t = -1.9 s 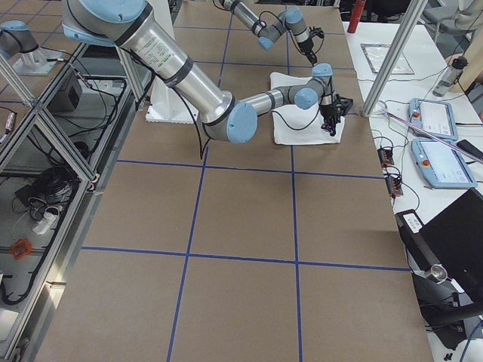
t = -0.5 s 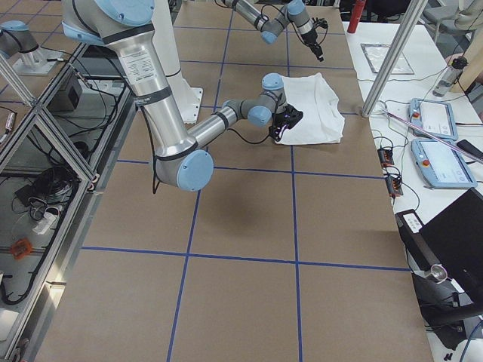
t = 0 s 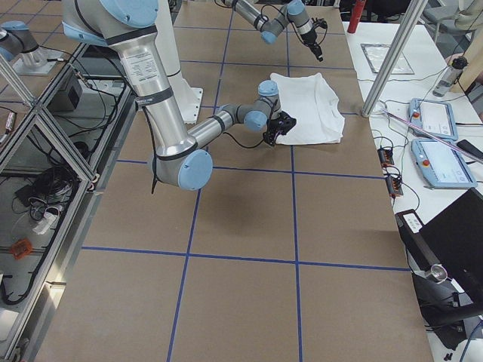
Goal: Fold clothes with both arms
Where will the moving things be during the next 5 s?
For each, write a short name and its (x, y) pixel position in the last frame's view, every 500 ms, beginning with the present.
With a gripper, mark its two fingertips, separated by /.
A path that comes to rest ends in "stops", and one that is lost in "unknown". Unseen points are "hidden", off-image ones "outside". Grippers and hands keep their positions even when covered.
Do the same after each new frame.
white garment: (306, 110) (306, 110) (293, 116) (279, 123) (239, 131) (235, 132) (235, 132) (235, 132) (235, 132) (247, 125) (259, 120)
robot's left gripper: (319, 59)/(321, 61) (319, 59)/(321, 61) (318, 59)/(320, 61) (313, 61)/(315, 62) (289, 59)/(292, 59) (262, 68)/(267, 67) (242, 84)/(249, 85) (237, 90)/(243, 93) (244, 91)/(248, 93) (269, 85)/(269, 85) (308, 80)/(308, 80)
robot's right gripper: (284, 135)/(273, 145) (280, 138)/(275, 143) (273, 131)/(272, 131) (234, 124)/(233, 125) (185, 120)/(185, 120) (200, 122)/(189, 127) (272, 122)/(257, 135) (295, 120)/(282, 135) stops

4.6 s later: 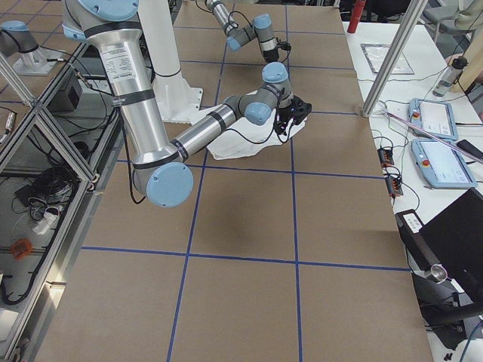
white garment: (251, 123) (262, 119) (273, 115) (278, 113) stops
robot's left gripper: (280, 83)/(280, 83) (315, 80)/(316, 81) (325, 82)/(326, 83) (318, 76)/(322, 77) (312, 69)/(315, 71) (311, 68)/(314, 70) (310, 68)/(314, 69) (310, 65)/(314, 66) (308, 62)/(311, 63) stops
robot's right gripper: (299, 120)/(286, 135) (293, 118)/(281, 132) (276, 111)/(265, 125) (249, 111)/(241, 123) (238, 114)/(238, 125) (237, 120)/(243, 129) (240, 134)/(245, 144) (236, 135)/(237, 146) (239, 122)/(230, 133) (235, 120)/(222, 129) (236, 121)/(222, 130)

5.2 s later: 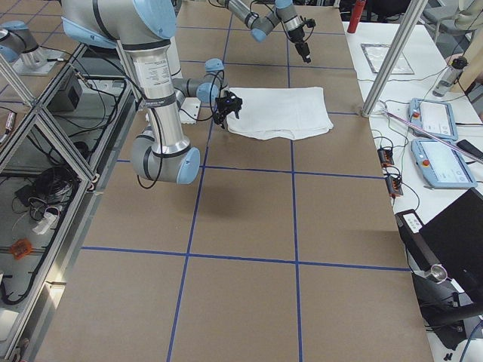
white garment: (278, 113) (279, 113) (280, 113) (277, 114) (272, 115) (267, 116) stops
robot's left gripper: (306, 62)/(309, 63) (306, 62)/(309, 63) (306, 62)/(309, 63) (303, 63)/(306, 63) (282, 68)/(286, 68) (244, 81)/(249, 82) (224, 88)/(228, 90) (218, 90)/(223, 92) (218, 91)/(220, 92) (219, 87)/(219, 87) (227, 75)/(227, 75)
robot's right gripper: (237, 119)/(224, 128) (240, 121)/(227, 129) (237, 123)/(231, 126) (234, 121)/(233, 121) (227, 121)/(227, 122) (221, 121)/(220, 122) (220, 120)/(219, 121) (220, 120)/(219, 120) (220, 119)/(219, 120) (219, 118)/(219, 118) (224, 107)/(224, 107)

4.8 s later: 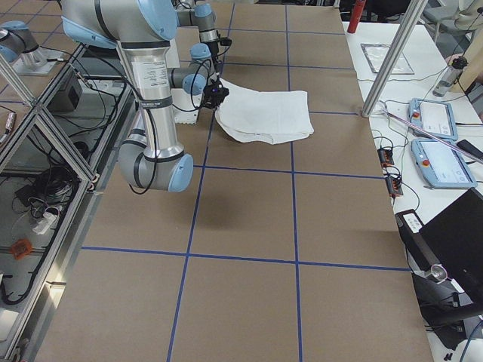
white garment: (262, 114) (271, 113) (281, 112) (284, 113) (287, 114) stops
robot's left gripper: (219, 80)/(219, 80) (250, 71)/(250, 71) (286, 73)/(286, 73) (302, 78)/(302, 78) (305, 81)/(306, 81) (306, 67)/(309, 71) (304, 37)/(301, 43) (303, 6)/(298, 14) outside outside outside
robot's right gripper: (219, 111)/(218, 112) (242, 105)/(242, 106) (282, 110)/(282, 110) (303, 110)/(302, 110) (310, 112)/(306, 115) (323, 125)/(314, 137) (327, 164)/(323, 181) (324, 200)/(325, 222) (301, 229)/(304, 255) (287, 226)/(290, 252) (286, 224)/(289, 250)

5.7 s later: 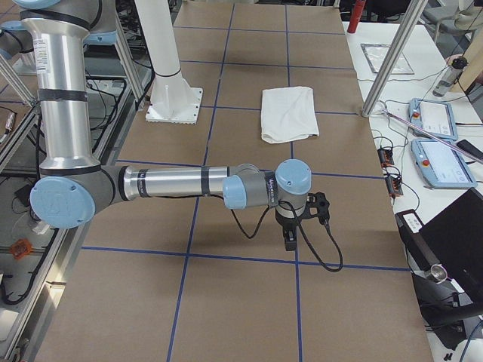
robot's right gripper: (285, 220)/(288, 246) (281, 220)/(284, 246) (265, 215)/(268, 241) (265, 214)/(267, 240) (272, 217)/(274, 243) stops

